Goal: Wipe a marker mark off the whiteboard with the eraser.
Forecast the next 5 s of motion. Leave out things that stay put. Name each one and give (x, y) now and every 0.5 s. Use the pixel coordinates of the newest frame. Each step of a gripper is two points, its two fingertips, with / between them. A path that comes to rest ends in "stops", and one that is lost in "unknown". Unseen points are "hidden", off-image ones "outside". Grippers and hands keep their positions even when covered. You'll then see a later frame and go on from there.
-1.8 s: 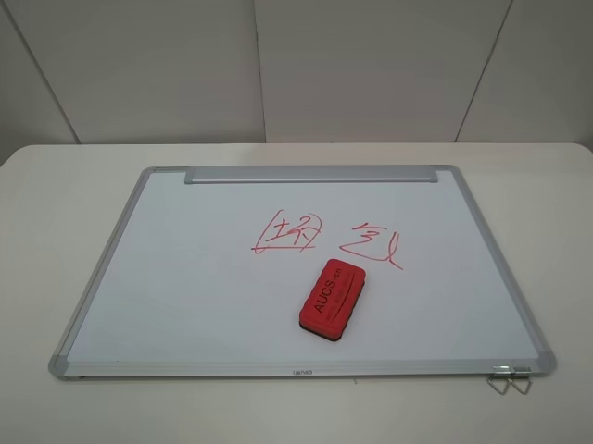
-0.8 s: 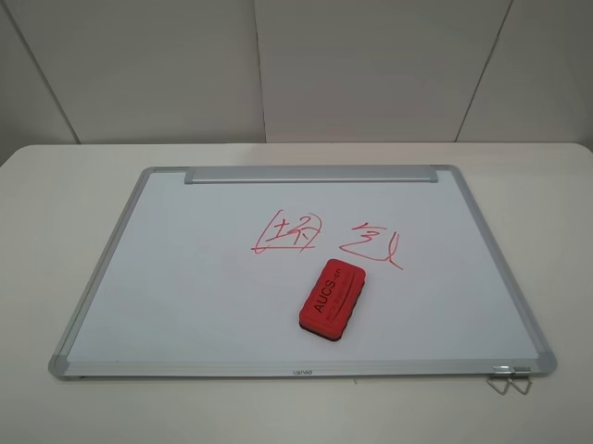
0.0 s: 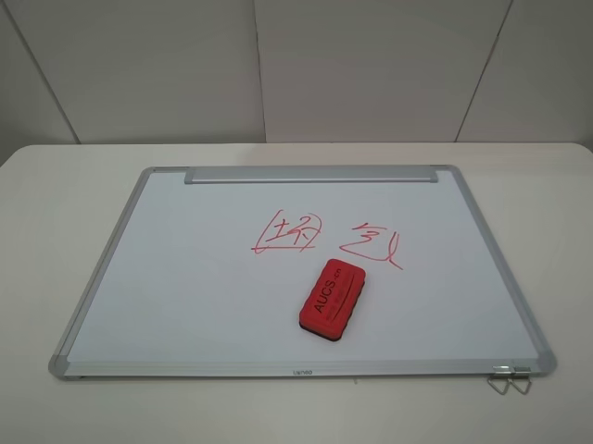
red whiteboard eraser: (332, 299) (332, 299) (332, 299) (332, 299) (332, 299) (332, 299) (332, 299) (332, 299) (332, 299) (319, 271) (276, 246)
black robot gripper: outside outside (384, 254)/(461, 258) (335, 260)/(409, 264) (305, 262)/(373, 269) (304, 271)/(369, 282) (301, 285)/(364, 298) (304, 294)/(361, 304) (308, 298)/(358, 305) (296, 278)/(340, 265) (257, 260)/(293, 235)

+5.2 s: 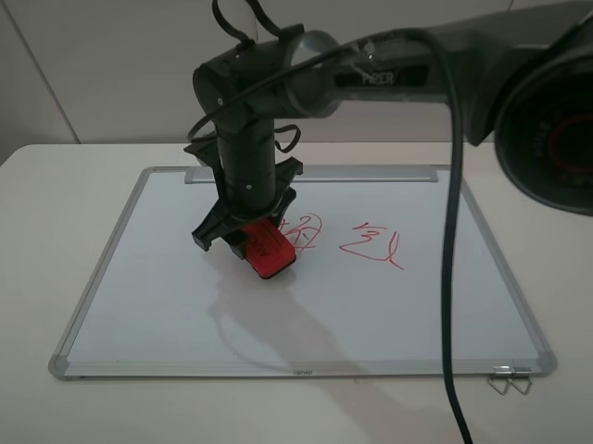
red whiteboard eraser: (258, 242) (257, 260) (265, 252) (300, 220) (317, 206) (289, 225) (250, 253) (274, 238) (318, 206) (320, 204) (247, 248)
black robot gripper: (241, 257)/(275, 231) (241, 277)/(272, 245) (249, 269)/(281, 239) (284, 232)/(316, 209) (300, 216)/(333, 196) (272, 238)/(305, 214) (234, 270)/(267, 240) (257, 253)/(290, 226) (300, 217)/(333, 197) (302, 214)/(336, 194) (228, 263)/(264, 236)

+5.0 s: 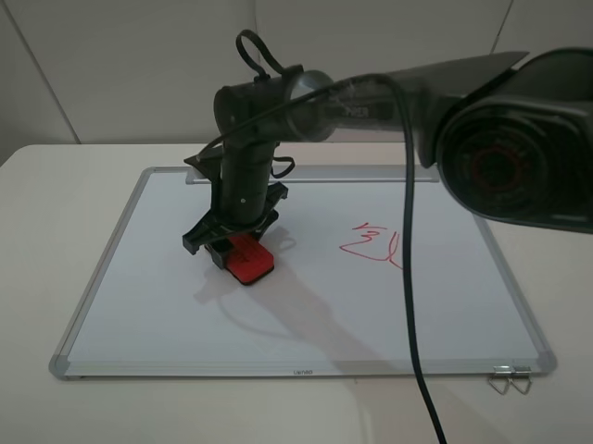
red whiteboard eraser: (241, 252) (300, 216) (419, 248) (480, 287) (490, 313) (489, 313) (482, 312) stops
black robot gripper: (221, 267)/(258, 240) (277, 230)/(318, 211) (393, 256)/(441, 247) (452, 290)/(504, 287) (462, 314)/(515, 312) (461, 314)/(514, 312) (456, 311)/(512, 308) (471, 285)/(511, 287) (485, 262)/(510, 267) outside outside

